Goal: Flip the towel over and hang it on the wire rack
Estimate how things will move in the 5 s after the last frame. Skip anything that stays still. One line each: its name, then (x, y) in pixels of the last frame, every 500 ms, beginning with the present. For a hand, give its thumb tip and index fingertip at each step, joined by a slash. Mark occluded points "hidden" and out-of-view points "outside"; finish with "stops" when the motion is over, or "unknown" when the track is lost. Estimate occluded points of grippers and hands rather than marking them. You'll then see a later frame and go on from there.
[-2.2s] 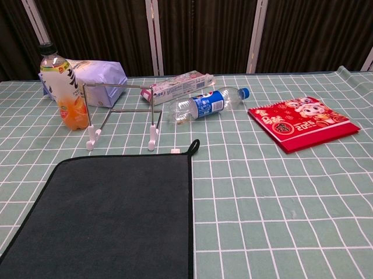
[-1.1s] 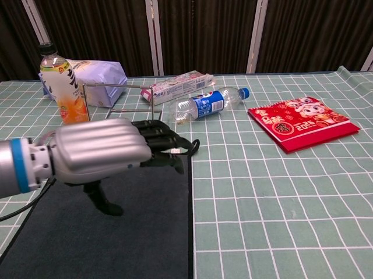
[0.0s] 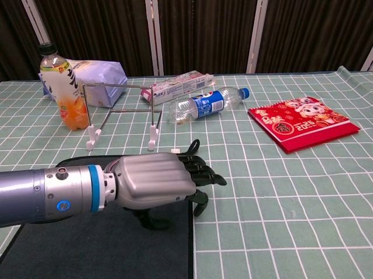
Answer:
blue and dark grey towel: (108, 216) (108, 216) (107, 216) (106, 216) (105, 216) (103, 216) (99, 216) (89, 216) (78, 217) (67, 217) (63, 217)
five-fingered robot hand: (168, 225)/(196, 214) (175, 222)/(200, 213) (173, 221)/(193, 213) (169, 217)/(184, 210) (166, 212)/(177, 207) (166, 206)/(172, 207) (154, 203)/(160, 203) (119, 203)/(125, 202) (77, 209)/(84, 206) (39, 210)/(46, 207) (24, 210)/(31, 206)

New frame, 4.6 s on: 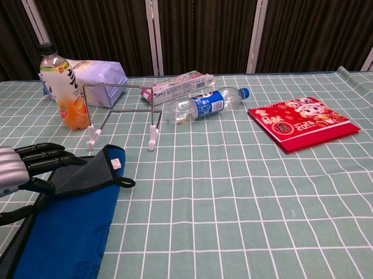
five-fingered robot hand: (33, 209)/(40, 206) (22, 210)/(29, 206) (18, 210)/(25, 207) (14, 202)/(46, 171) (33, 188)/(84, 142) (83, 185)/(110, 167) (94, 190)/(108, 183) (92, 187)/(98, 184) (75, 175)/(82, 171) (44, 168)/(81, 127) (52, 166)/(86, 129)

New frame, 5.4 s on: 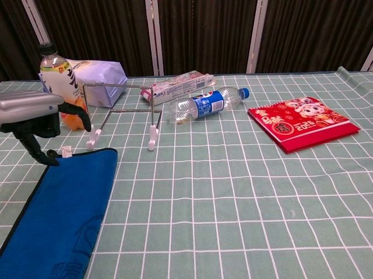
blue and dark grey towel: (59, 214) (59, 214) (60, 214) (60, 215) (60, 215) (63, 214) (76, 192) (103, 129) (98, 68) (107, 72) (112, 92)
five-fingered robot hand: (58, 164)/(89, 130) (87, 163)/(108, 143) (95, 166)/(112, 147) (100, 170)/(113, 153) (99, 168)/(106, 156) (89, 160)/(91, 150) (76, 128)/(76, 116) (59, 60)/(56, 46) (61, 7)/(60, 0) (90, 13)/(96, 4) (109, 42)/(116, 33)

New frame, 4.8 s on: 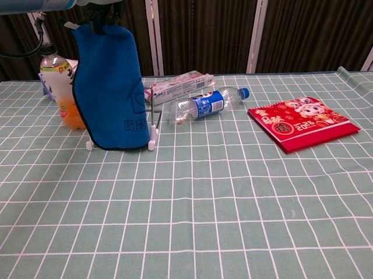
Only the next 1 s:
blue and dark grey towel: (111, 88) (113, 99) (112, 110)
five-fingered robot hand: (103, 33)/(110, 24) (121, 60)/(128, 51) (133, 78)/(155, 40)

